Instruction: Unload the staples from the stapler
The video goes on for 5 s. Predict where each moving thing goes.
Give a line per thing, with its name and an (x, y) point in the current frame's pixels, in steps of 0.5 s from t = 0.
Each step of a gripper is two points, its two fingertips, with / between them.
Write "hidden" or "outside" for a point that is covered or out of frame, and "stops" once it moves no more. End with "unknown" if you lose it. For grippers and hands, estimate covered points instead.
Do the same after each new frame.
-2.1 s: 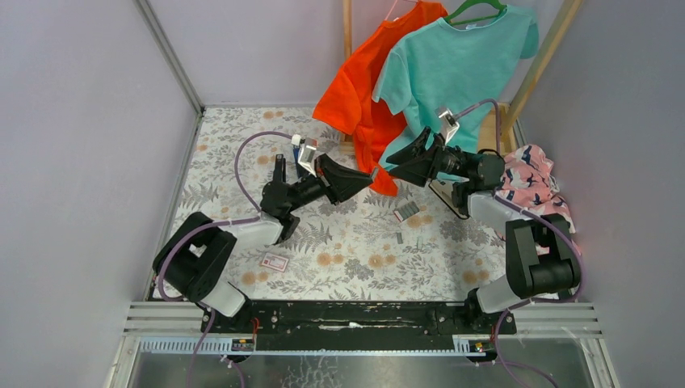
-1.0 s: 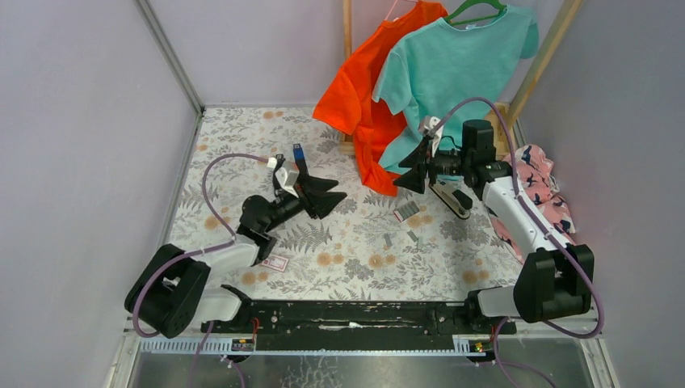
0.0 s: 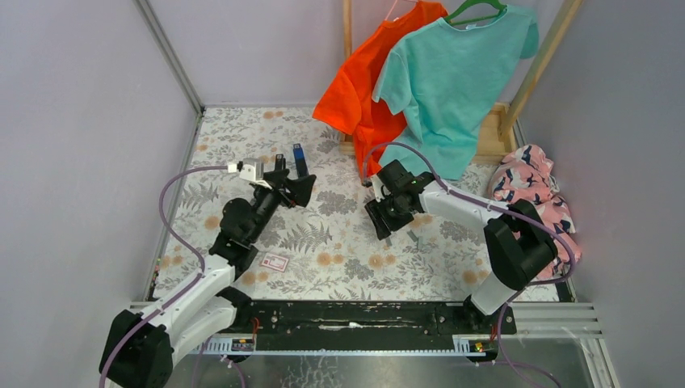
robot's left gripper: (291, 170)/(316, 175) (280, 184)/(306, 187) (277, 186)/(304, 189) (276, 186)/(304, 189) (276, 186)/(303, 188) (277, 186)/(304, 189) (286, 188)/(311, 191) (305, 192)/(325, 196) (311, 192)/(329, 197) stops
robot's right gripper: (379, 237)/(392, 229) (380, 237)/(391, 232) (382, 237)/(390, 233) (384, 238)/(389, 236) (384, 239)/(389, 236) (385, 238)/(389, 236) (385, 222)/(388, 220) (402, 207)/(405, 205) (412, 199)/(414, 197) (409, 202)/(412, 201) (403, 205)/(406, 204)

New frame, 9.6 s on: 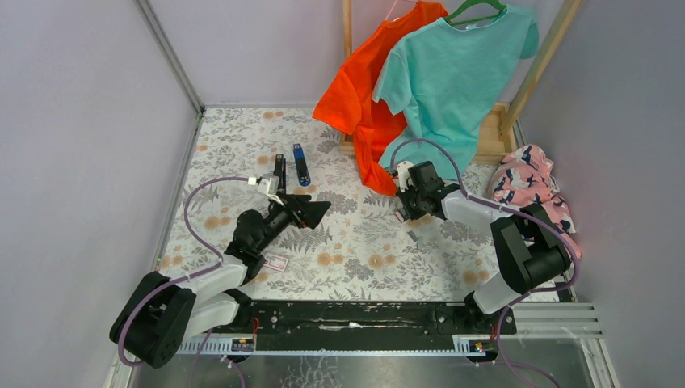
robot's right gripper: (407, 212)/(407, 212) (409, 211)/(409, 211) (409, 212)/(409, 212) (409, 212)/(410, 211) (409, 212)/(410, 211) (408, 206)/(409, 206) (399, 207)/(406, 197) (407, 233)/(416, 223) (407, 244)/(415, 234) (409, 240)/(415, 234) (412, 238)/(414, 235)

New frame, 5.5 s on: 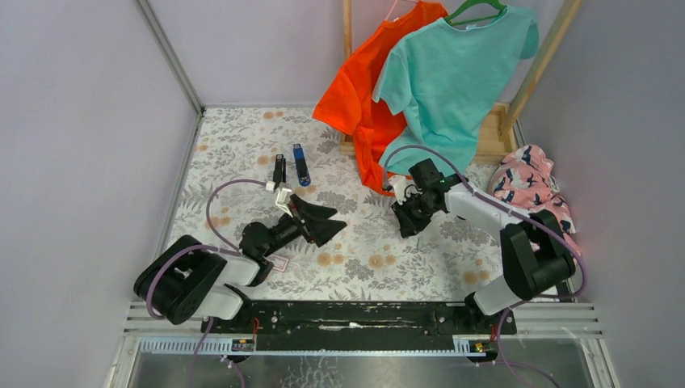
grey staple strip: hidden hidden (367, 194) (366, 192) (368, 191) (366, 192) (357, 200) (346, 211) hidden hidden hidden
robot's left gripper: (337, 208)/(346, 219) (352, 191)/(355, 202) (357, 181)/(358, 189) (365, 181)/(365, 186) (367, 183)/(367, 184) (367, 183)/(367, 184) (351, 200)/(352, 200) (343, 208)/(345, 208) (339, 223)/(342, 223) (341, 222)/(344, 222) (346, 223)/(349, 223)
robot's right gripper: (403, 235)/(405, 233) (380, 201)/(381, 199) (371, 193)/(371, 191) (369, 195)/(369, 194) (368, 195)/(368, 194) (369, 200)/(369, 193) (398, 191)/(404, 183) (403, 191)/(411, 183) (420, 193)/(425, 190) (425, 198)/(428, 197) (422, 207)/(424, 205)

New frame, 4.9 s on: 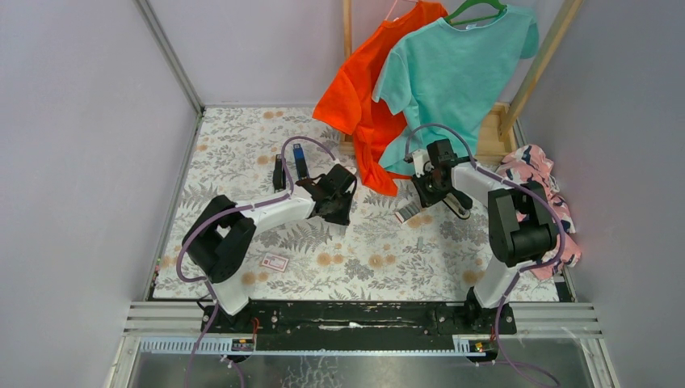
small open tray of staples: (407, 211) (404, 212) (394, 214) stops
grey staple strip: hidden hidden (356, 226) (372, 222) hidden hidden hidden hidden hidden hidden hidden
robot's left gripper: (345, 223)/(348, 223) (349, 222)/(352, 222) (359, 218)/(361, 219) (375, 214)/(378, 215) (397, 208)/(399, 209) (391, 207)/(394, 207) stops
robot's right gripper: (423, 205)/(425, 204) (419, 210)/(421, 209) (407, 219)/(409, 218) (409, 217)/(410, 216) (426, 201)/(428, 200) (430, 197)/(432, 196) stops

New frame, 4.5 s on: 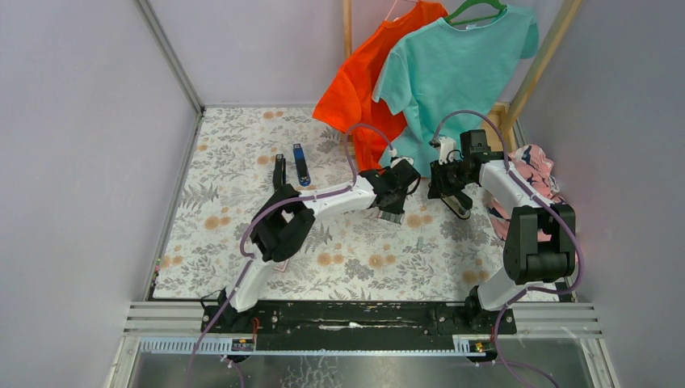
robot's left gripper: (392, 208)/(394, 209) (391, 208)/(394, 209) (390, 209)/(393, 209) (390, 210)/(393, 211) (390, 209)/(393, 210) (389, 210)/(393, 211) (389, 210)/(394, 211) (387, 207)/(391, 208) (352, 199)/(355, 200) (336, 190)/(349, 195) (317, 190)/(337, 197)
robot's right gripper: (429, 196)/(432, 195) (429, 196)/(431, 195) (428, 196)/(431, 195) (428, 196)/(431, 196) (428, 196)/(431, 195) (428, 196)/(431, 196) (428, 196)/(431, 196) (425, 198)/(428, 197) (415, 206)/(416, 204) (400, 235)/(400, 232) (387, 247)/(387, 244)

